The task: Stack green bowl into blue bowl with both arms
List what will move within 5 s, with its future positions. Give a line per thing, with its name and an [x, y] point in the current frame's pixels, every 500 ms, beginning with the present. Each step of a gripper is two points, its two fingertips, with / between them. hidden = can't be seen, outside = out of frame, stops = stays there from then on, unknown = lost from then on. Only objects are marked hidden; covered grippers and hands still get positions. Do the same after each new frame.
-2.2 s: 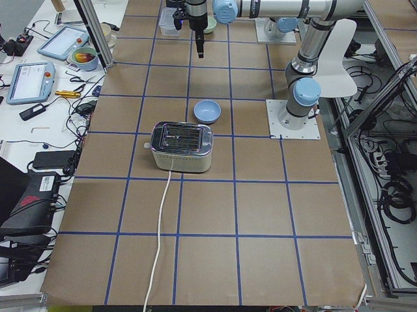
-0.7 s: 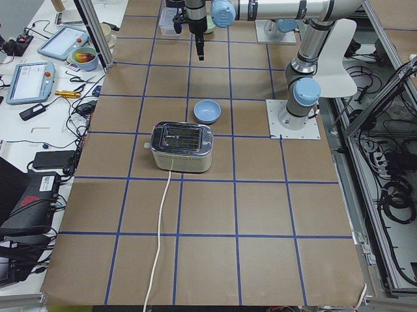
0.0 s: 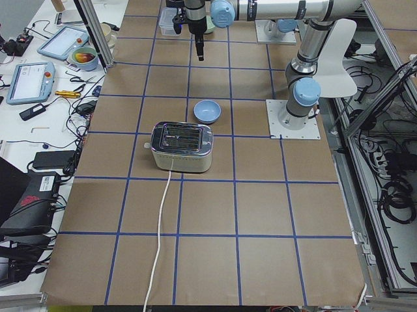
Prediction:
blue bowl: [207, 111] [207, 111] [207, 111] [207, 111] [207, 111] [207, 111] [206, 111] [204, 110] [196, 88] [187, 66] [189, 61]
right gripper: [201, 60]/[201, 57] [201, 77]/[201, 74] [201, 94]/[201, 90] [202, 106]/[202, 102] [205, 113]/[204, 109] [207, 120]/[206, 116] [206, 124]/[206, 120] [203, 121]/[202, 119] [196, 99]/[195, 96] [189, 76]/[188, 73] [189, 70]/[188, 67]

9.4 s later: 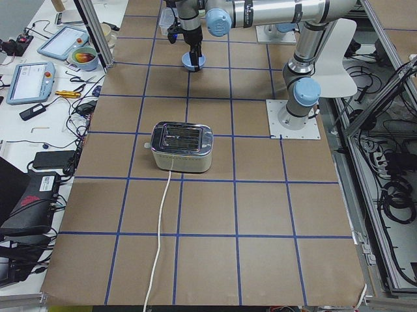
green bowl: hidden hidden hidden hidden [196, 49] [195, 52] [194, 56] stops
right gripper: [197, 71]/[195, 67] [197, 71]/[195, 67] [197, 71]/[195, 67] [197, 71]/[195, 67] [197, 71]/[195, 67] [197, 67]/[195, 64] [197, 63]/[195, 60] [197, 59]/[196, 55] [199, 55]/[198, 52] [200, 56]/[200, 52] [202, 56]/[201, 52]
left gripper: [197, 22]/[195, 24] [192, 29]/[190, 31] [186, 36]/[184, 37] [186, 43]/[184, 44] [187, 51]/[185, 52] [188, 45]/[186, 47] [189, 38]/[186, 39] [189, 29]/[187, 31] [193, 19]/[190, 21] outside outside

